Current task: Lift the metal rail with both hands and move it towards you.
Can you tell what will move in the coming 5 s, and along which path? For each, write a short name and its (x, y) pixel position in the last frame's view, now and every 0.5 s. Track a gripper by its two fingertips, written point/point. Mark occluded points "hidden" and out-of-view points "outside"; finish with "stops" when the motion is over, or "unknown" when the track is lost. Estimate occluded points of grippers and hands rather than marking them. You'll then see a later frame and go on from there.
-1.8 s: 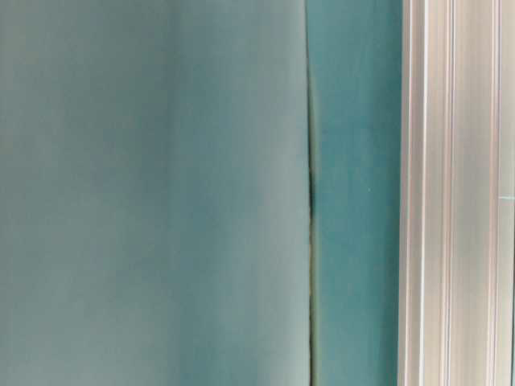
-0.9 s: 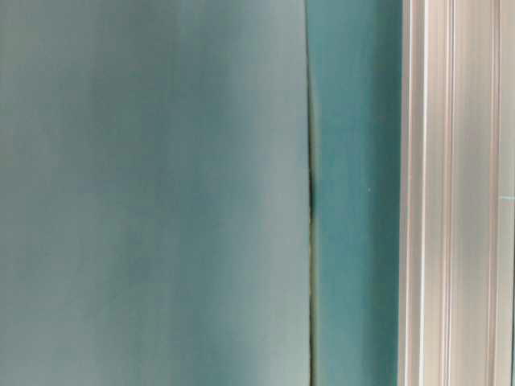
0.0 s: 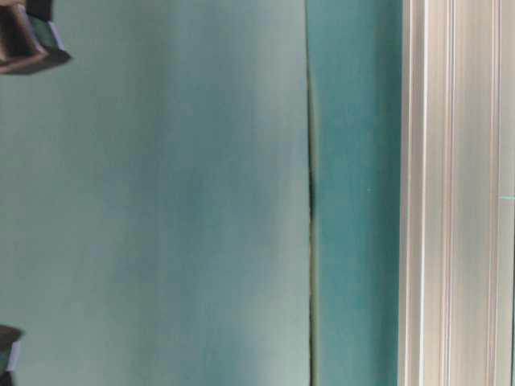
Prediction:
silver metal rail: (457, 196) (457, 196) (457, 196) (457, 196) (457, 196) (457, 196) (457, 196) (457, 196) (457, 196) (319, 192) (181, 187)

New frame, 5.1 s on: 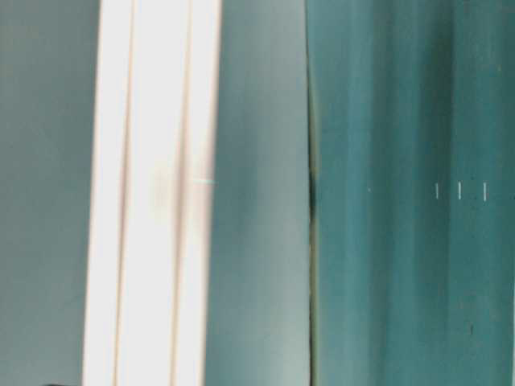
silver metal rail: (151, 187) hidden hidden hidden hidden hidden (127, 181) (251, 187) (376, 193) (436, 195) (448, 196)
left gripper: outside outside outside outside outside outside outside outside (447, 384)/(476, 384) (457, 384)/(488, 384) (466, 384)/(500, 384)
right gripper: outside outside outside outside outside outside outside outside (443, 0)/(475, 0) (455, 0)/(488, 0) (468, 0)/(501, 0)

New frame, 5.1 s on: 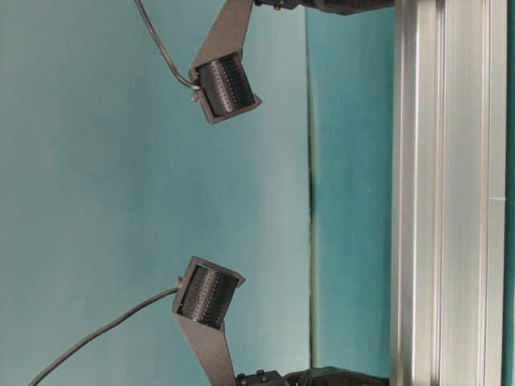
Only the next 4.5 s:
left gripper: (467, 384)/(501, 384) (470, 384)/(504, 384) (470, 384)/(504, 384) (468, 377)/(499, 384) (470, 374)/(503, 383) (462, 376)/(505, 384) (373, 381)/(392, 384) (212, 384)/(237, 379) (117, 384)/(145, 376) outside
right gripper: (469, 0)/(502, 0) (475, 1)/(507, 0) (475, 2)/(507, 0) (475, 7)/(507, 0) (471, 16)/(513, 2) (463, 18)/(513, 5) (431, 39)/(466, 23) (251, 38)/(271, 35) (105, 22)/(115, 28) (48, 0)/(56, 8)

